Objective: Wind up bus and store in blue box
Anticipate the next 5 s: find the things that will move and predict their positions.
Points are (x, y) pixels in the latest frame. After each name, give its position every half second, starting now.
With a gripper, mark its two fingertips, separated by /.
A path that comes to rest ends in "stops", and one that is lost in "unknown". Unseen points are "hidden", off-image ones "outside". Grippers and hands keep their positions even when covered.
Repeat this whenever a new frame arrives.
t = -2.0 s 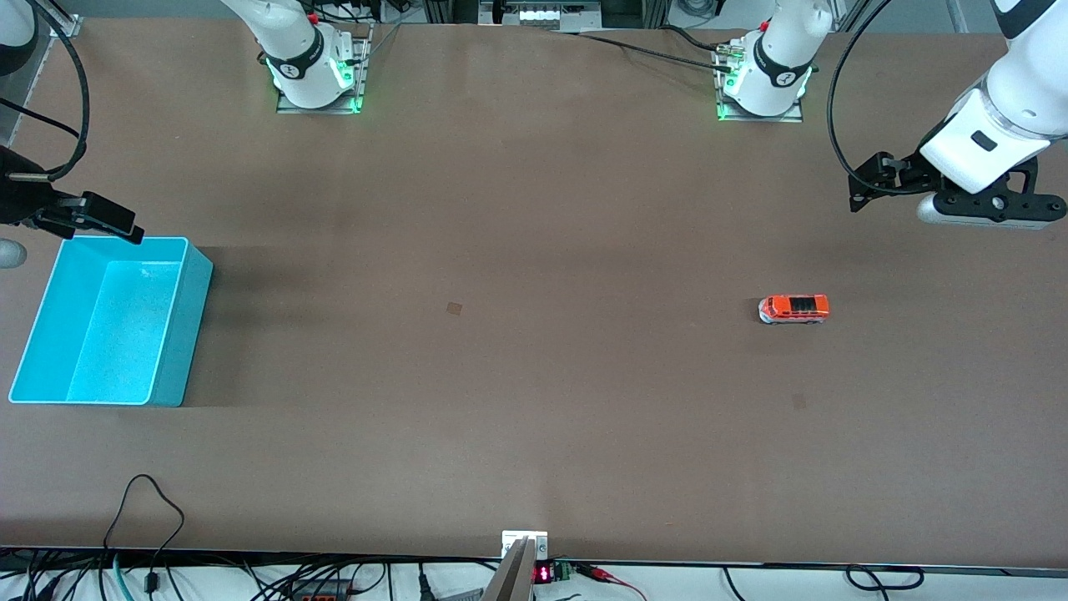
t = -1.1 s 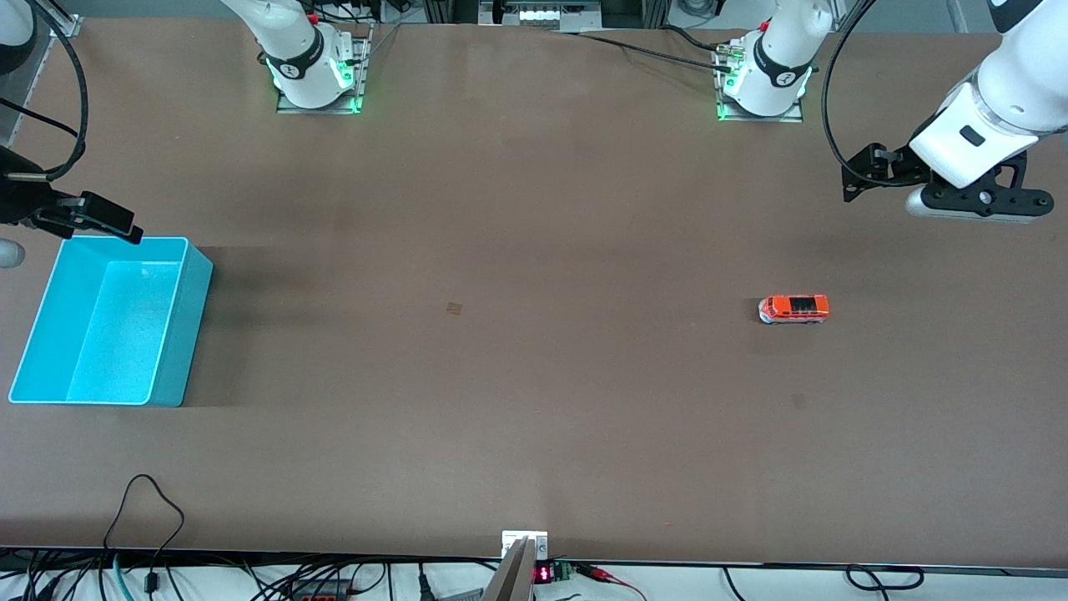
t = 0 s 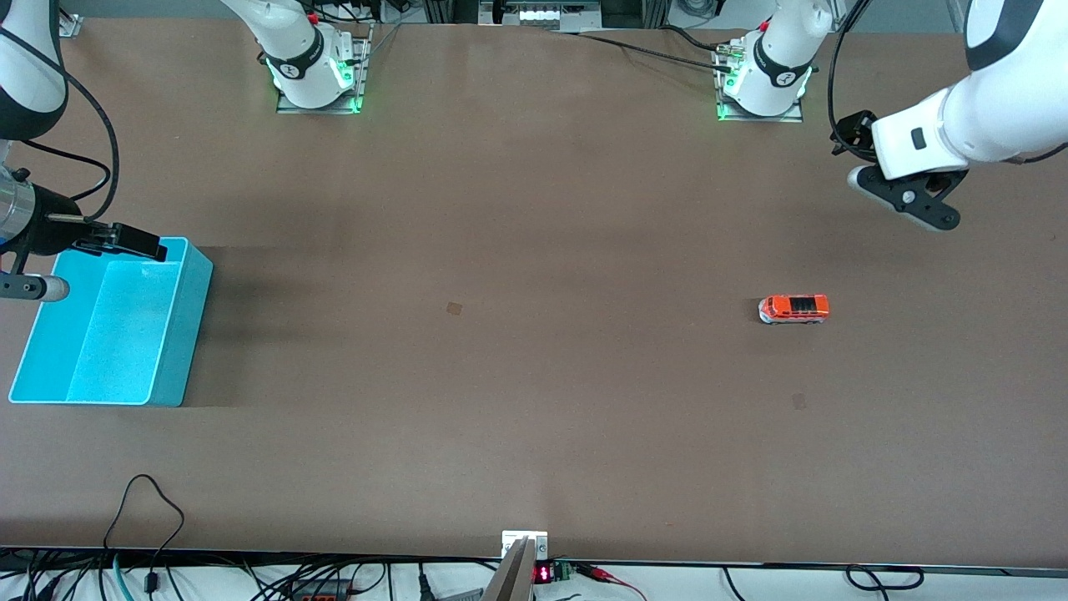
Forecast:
orange toy bus: (794, 309) (794, 309) (794, 309) (794, 309) (794, 309) (794, 309) (794, 309) (810, 309) (832, 310) (863, 311) (893, 311)
robot's left gripper: (839, 151)/(892, 180) (828, 214)/(867, 255) (836, 246)/(863, 294) (815, 270)/(830, 318) (811, 276)/(818, 320) (804, 282)/(811, 324) (799, 289)/(804, 326) (797, 298)/(800, 321) (808, 298)/(812, 321) (870, 298)/(876, 321) (905, 298)/(910, 320)

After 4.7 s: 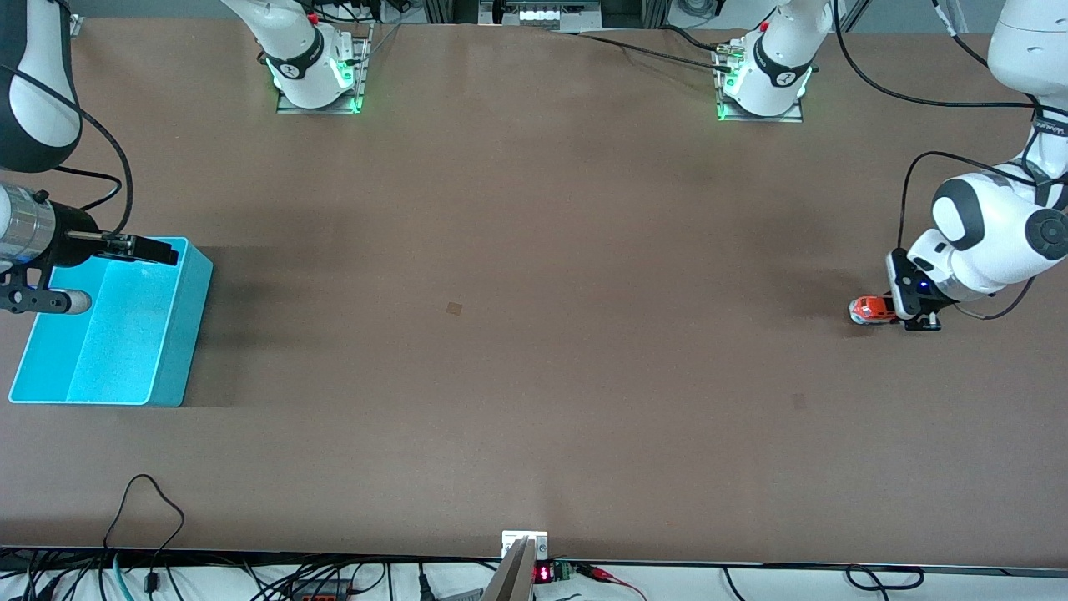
orange toy bus: (884, 311) (898, 311) (901, 311) (831, 312) (678, 319) (450, 331) (327, 339) (243, 345) (234, 346) stops
robot's left gripper: (889, 298)/(894, 320) (911, 298)/(917, 320) (914, 294)/(922, 325) (916, 293)/(927, 334) (933, 276)/(945, 320) (979, 254)/(993, 303) (990, 240)/(1009, 291) (966, 229)/(991, 280) (912, 197)/(958, 237) (869, 190)/(928, 213) (869, 223)/(936, 226)
robot's right gripper: (117, 253)/(172, 258) (117, 253)/(172, 258) (118, 253)/(173, 258) (118, 253)/(173, 258) (118, 253)/(173, 258) (118, 253)/(172, 258) (117, 253)/(172, 258) (117, 253)/(172, 258) (129, 282)/(183, 269) (176, 338)/(216, 303) (189, 369)/(218, 326)

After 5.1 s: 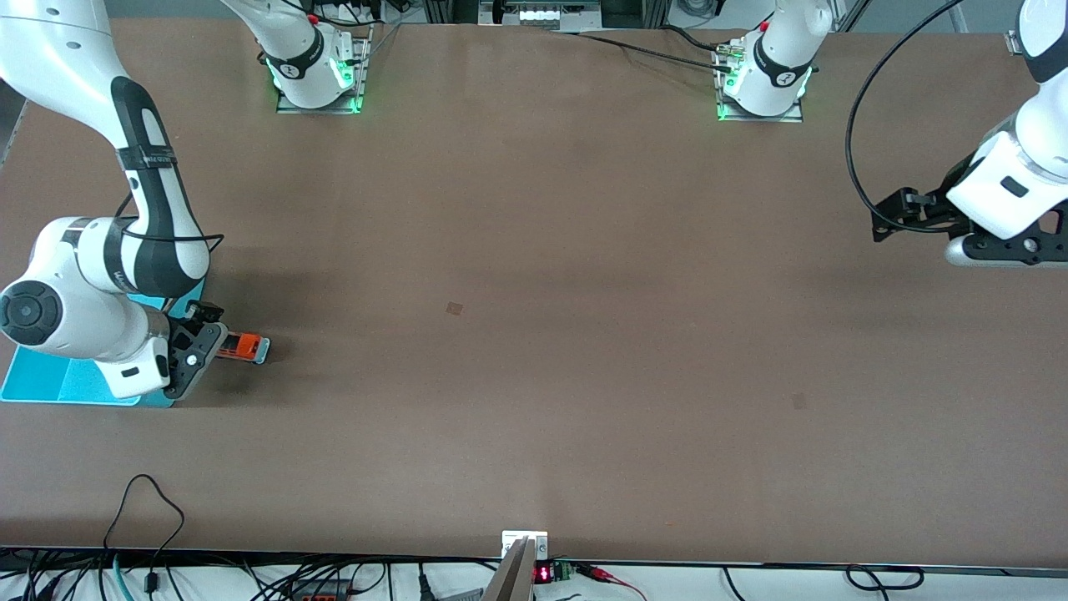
orange toy bus: (234, 346) (234, 346) (234, 346) (234, 346) (233, 349) (232, 354) (190, 341) (119, 316) (91, 304) (116, 309) (125, 311)
robot's left gripper: (878, 234)/(946, 235) (872, 223)/(937, 224) (870, 222)/(935, 223) (869, 222)/(934, 223) (868, 222)/(933, 223) (868, 222)/(933, 223) (861, 221)/(926, 223) stops
robot's right gripper: (192, 371)/(220, 328) (208, 375)/(232, 333) (223, 364)/(247, 325) (216, 363)/(240, 324) (226, 356)/(240, 333) (225, 357)/(241, 335) (174, 352)/(201, 336) (60, 307)/(92, 302) (102, 304)/(127, 307) (112, 307)/(136, 310) (114, 308)/(138, 310)

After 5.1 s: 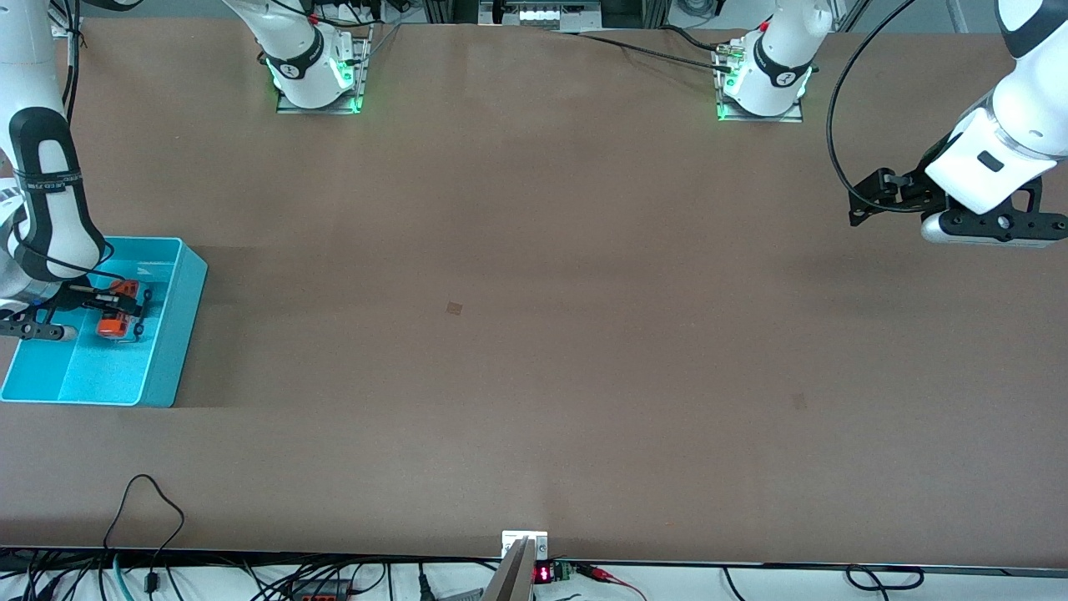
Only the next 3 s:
robot's right gripper: (114, 308)/(138, 310) (105, 308)/(144, 312) (76, 316)/(120, 320) outside/(56, 295) (16, 258)/(85, 256) (48, 229)/(116, 230) (46, 229)/(114, 230)

